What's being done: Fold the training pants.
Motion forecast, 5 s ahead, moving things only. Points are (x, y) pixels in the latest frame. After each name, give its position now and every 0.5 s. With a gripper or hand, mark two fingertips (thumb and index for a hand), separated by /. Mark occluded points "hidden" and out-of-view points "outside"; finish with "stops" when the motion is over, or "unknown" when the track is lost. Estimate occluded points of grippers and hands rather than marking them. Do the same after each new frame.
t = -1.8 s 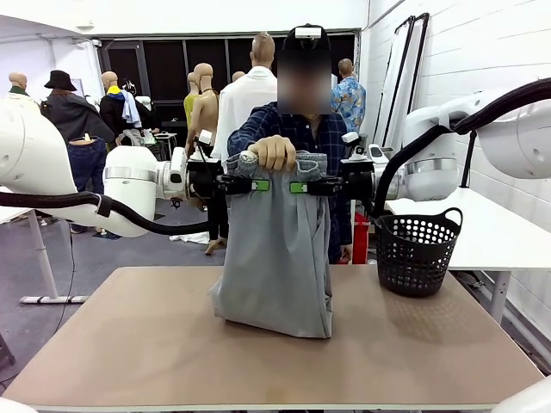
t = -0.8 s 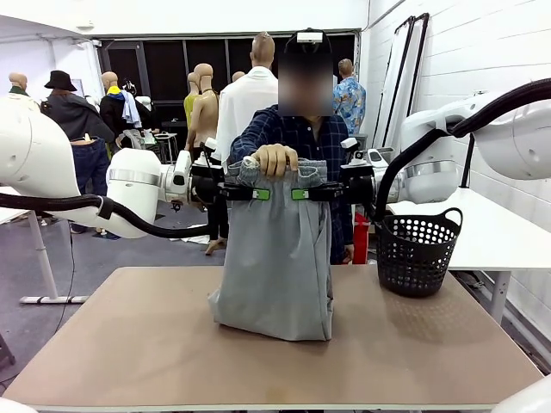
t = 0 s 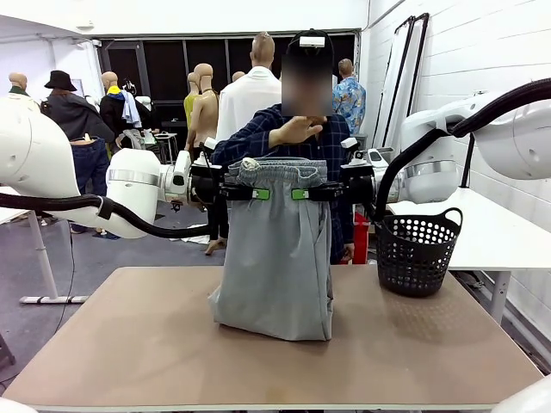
gray training pants: (275, 252) (275, 252) (275, 252) (275, 252) (275, 252) (275, 252) (272, 252) (267, 242) (267, 221) (269, 205) (263, 218)
black perforated plastic basket: (417, 254) (417, 254) (417, 254) (417, 254) (417, 254) (417, 254) (391, 226) (402, 196) (420, 188) (434, 200) (438, 200)
hand on the right: (343, 257)/(347, 262) outside outside (357, 262)/(364, 267) (376, 242)/(376, 249) (399, 217)/(390, 226) outside outside (396, 174)/(399, 184) (412, 181)/(411, 193) (407, 182)/(409, 196)
robot's left gripper: (269, 194)/(269, 194) (269, 194)/(269, 194) (269, 194)/(269, 194) (269, 194)/(269, 194) (269, 194)/(269, 194) (269, 195)/(269, 194) (263, 194)/(263, 194) (256, 177)/(256, 177) (257, 155)/(257, 155) (256, 144)/(255, 143) (250, 159)/(249, 159)
robot's right gripper: (292, 194)/(292, 194) (292, 194)/(292, 194) (292, 194)/(292, 194) (292, 194)/(292, 194) (292, 194)/(292, 194) (292, 194)/(292, 195) (286, 193)/(286, 194) (278, 178)/(278, 179) (273, 154)/(273, 155) (268, 139)/(268, 140) (275, 156)/(275, 157)

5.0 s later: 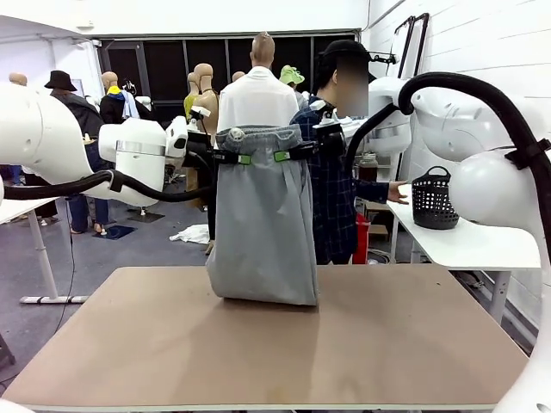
gray training pants: (263, 218) (263, 234) (263, 250) (264, 260) (265, 270) (263, 285) (260, 304) stops
robot's left gripper: (250, 159)/(249, 159) (252, 180)/(252, 180) (254, 205)/(254, 205) (255, 233)/(255, 233) (256, 232)/(255, 233) (253, 251)/(252, 251) (250, 278)/(250, 279) (253, 280)/(253, 282) (253, 274)/(253, 276) stops
robot's right gripper: (275, 156)/(275, 157) (280, 179)/(280, 179) (283, 203)/(283, 203) (283, 228)/(283, 228) (283, 228)/(283, 228) (281, 248)/(281, 248) (278, 277)/(278, 276) stops

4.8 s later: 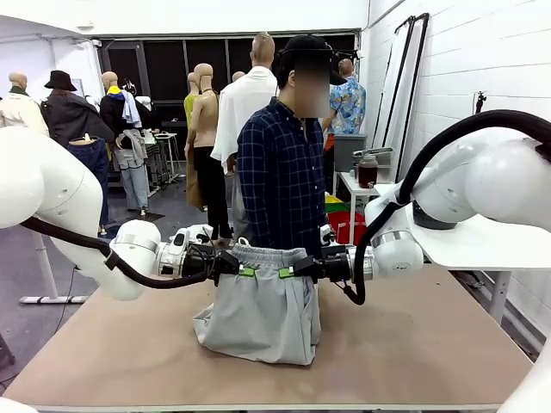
robot's left gripper: (254, 274)/(253, 275) (252, 269)/(251, 271) (255, 269)/(254, 271) (258, 274)/(258, 276) (259, 282)/(258, 284) (260, 286)/(259, 288) (261, 288)/(260, 290) (260, 287)/(259, 291) (254, 278)/(249, 293) (243, 269)/(234, 292) (231, 267)/(223, 290)
robot's right gripper: (280, 275)/(279, 274) (277, 273)/(277, 272) (278, 275)/(278, 273) (281, 280)/(281, 279) (282, 284)/(281, 282) (283, 287)/(282, 285) (284, 289)/(283, 287) (286, 291)/(285, 287) (297, 293)/(291, 279) (316, 290)/(305, 272) (323, 284)/(311, 266)

